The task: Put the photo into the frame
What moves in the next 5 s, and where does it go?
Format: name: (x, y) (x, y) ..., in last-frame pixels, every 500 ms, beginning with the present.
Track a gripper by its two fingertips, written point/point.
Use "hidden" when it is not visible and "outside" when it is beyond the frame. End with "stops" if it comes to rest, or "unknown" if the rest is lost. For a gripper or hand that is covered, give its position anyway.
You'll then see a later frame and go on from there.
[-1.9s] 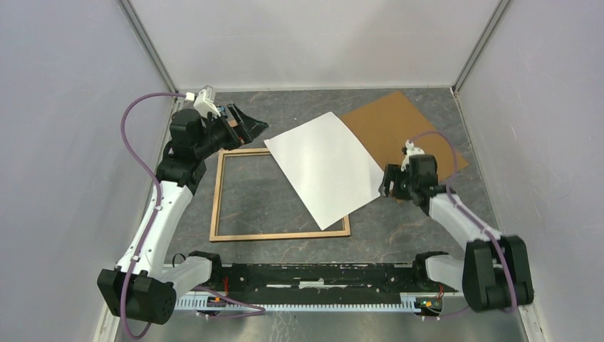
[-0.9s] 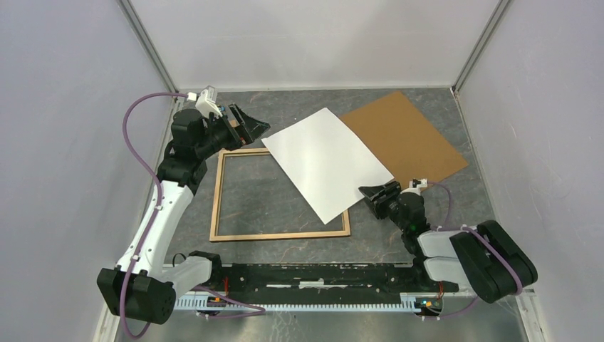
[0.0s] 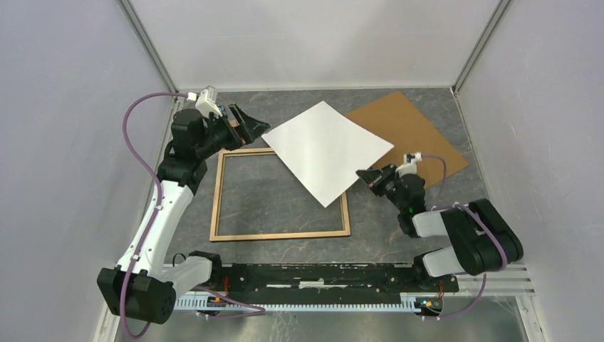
white photo sheet: (327, 151) (283, 180) (284, 189) (282, 192) (278, 191) (278, 191) (277, 191) (277, 191) (278, 191) (280, 190) (285, 191)
robot's right gripper: (357, 172)/(357, 172) (329, 175)/(329, 175) (339, 185)/(339, 185) (333, 180)/(333, 180) (327, 179)/(327, 179) (330, 180)/(330, 180) (326, 179)/(326, 179) (325, 179)/(335, 178) (340, 184)/(352, 181) (340, 195)/(349, 192) (345, 196)/(358, 192)

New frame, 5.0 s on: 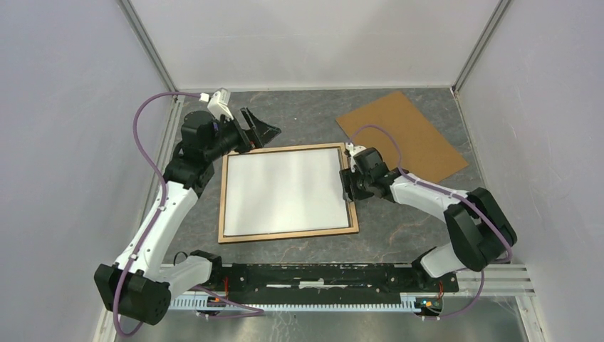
brown backing board: (401, 145) (401, 145) (401, 145) (401, 145) (399, 145) (399, 145) (400, 145) (401, 145) (402, 152) (396, 157) (380, 167)
robot's left gripper: (261, 135)/(279, 130) (307, 163)/(327, 164) (361, 174)/(381, 169) (371, 168)/(390, 161) (364, 173)/(382, 167) (360, 173)/(380, 165) (361, 172)/(381, 162) (368, 169)/(388, 159) (362, 166)/(384, 161) (357, 168)/(379, 163) (340, 183)/(362, 178)
robot's right gripper: (345, 196)/(359, 191) (395, 176)/(416, 179) (407, 174)/(422, 182) (404, 170)/(418, 178) (399, 172)/(416, 179) (425, 124)/(443, 132) (435, 131)/(452, 138) (431, 142)/(448, 150) (430, 158)/(446, 167) (424, 168)/(440, 176) (409, 176)/(426, 183)

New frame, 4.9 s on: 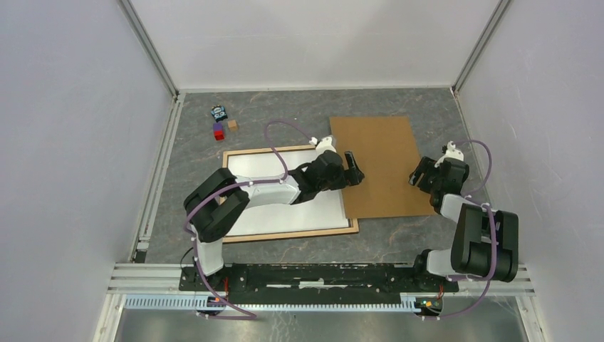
brown backing board: (381, 166) (375, 169) (373, 168) (373, 167) (371, 166) (371, 166) (372, 165) (373, 156) (366, 159) (364, 159) (369, 155)
robot's left gripper: (342, 181)/(364, 176) (334, 186)/(353, 179) (334, 186)/(343, 180) (335, 181)/(337, 179) (328, 177)/(336, 167) (332, 165)/(337, 157) (335, 161)/(335, 161) (341, 141)/(341, 141) (335, 143)/(335, 143) stops
robot's right gripper: (410, 175)/(427, 182) (404, 179)/(420, 184) (402, 179)/(418, 184) (401, 179)/(418, 184) (400, 179)/(417, 184) (400, 179)/(416, 184) (398, 181)/(416, 186) (384, 170)/(408, 167) (336, 209)/(352, 189) (358, 200)/(374, 188) (368, 191)/(373, 188)

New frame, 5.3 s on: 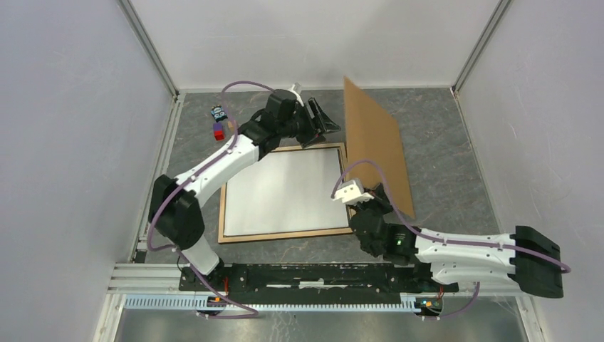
brown backing board: (377, 151) (393, 125) (372, 112) (338, 139) (304, 166) (288, 181) (287, 186) (284, 187) (284, 190) stops
robot's left gripper: (325, 137)/(339, 128) (263, 106)/(285, 102) (236, 127)/(263, 126) (214, 128)/(242, 125) (219, 126)/(247, 123) (223, 125)/(251, 123) (225, 125)/(252, 123) stops
robot's right gripper: (379, 182)/(379, 182) (399, 148)/(399, 148) (369, 106)/(369, 106) (343, 115)/(343, 115) (328, 151)/(328, 151) (329, 159)/(329, 159) (327, 164)/(327, 164) (322, 163)/(323, 165) (324, 171)/(335, 172) (325, 179)/(340, 176) (329, 177)/(344, 172)

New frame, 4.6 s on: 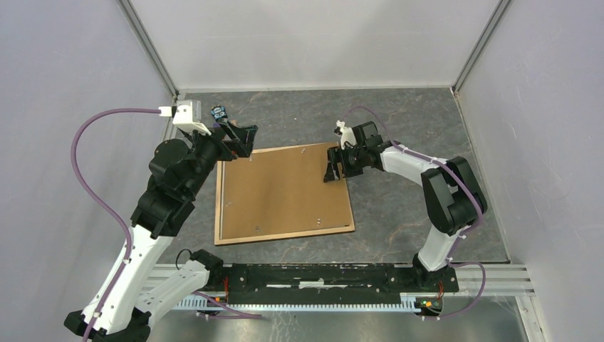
wooden picture frame: (283, 192) (283, 192) (283, 192) (283, 192) (287, 191) (300, 190) (317, 191) stops
brown backing board: (283, 192) (283, 192) (283, 192) (283, 192) (287, 191) (300, 190) (317, 191) stops
robot's left gripper: (227, 126)/(254, 124) (229, 126)/(256, 125) (234, 127)/(261, 125) (236, 127)/(262, 126) (239, 127)/(265, 126) (244, 131)/(270, 128) (249, 180)/(274, 175) (240, 190)/(262, 184) (247, 190)/(260, 187) stops
robot's right gripper: (325, 180)/(340, 176) (331, 175)/(346, 170) (339, 181)/(347, 178) (332, 174)/(340, 172) (325, 177)/(333, 175) (345, 180)/(357, 176) (363, 186)/(380, 180) (370, 189)/(394, 183) (371, 183)/(395, 179) (369, 178)/(388, 176) (369, 174)/(380, 173)

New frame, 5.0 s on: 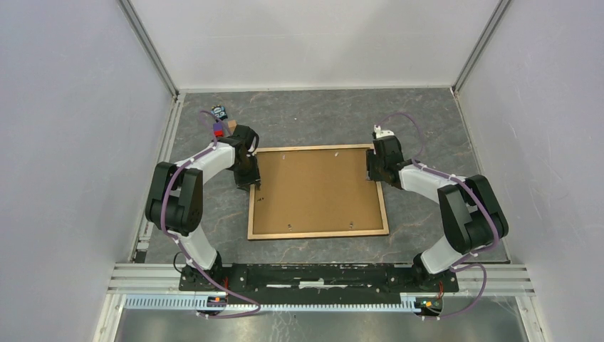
wooden picture frame: (317, 191) (317, 191) (327, 196) (331, 199) (331, 199) (331, 199) (327, 196) (313, 188) (312, 192) stops
brown backing board: (317, 191) (317, 191) (327, 196) (331, 199) (331, 199) (331, 199) (327, 196) (313, 188) (312, 192) stops
robot's left gripper: (250, 190)/(258, 188) (252, 191)/(259, 189) (261, 206)/(266, 203) (266, 211)/(270, 207) (268, 214)/(272, 211) (268, 214)/(272, 211) (266, 214)/(269, 210) (264, 223)/(267, 219) (267, 238)/(279, 220) (266, 176)/(288, 166) (264, 164)/(285, 162)
robot's right gripper: (370, 174)/(380, 173) (375, 173)/(378, 173) (366, 166)/(382, 163) (345, 161)/(361, 159) (333, 159)/(342, 159) (331, 156)/(339, 157) (355, 161)/(375, 158) (383, 187)/(404, 193) (376, 192)/(395, 199) (378, 187)/(388, 190) (386, 177)/(386, 177)

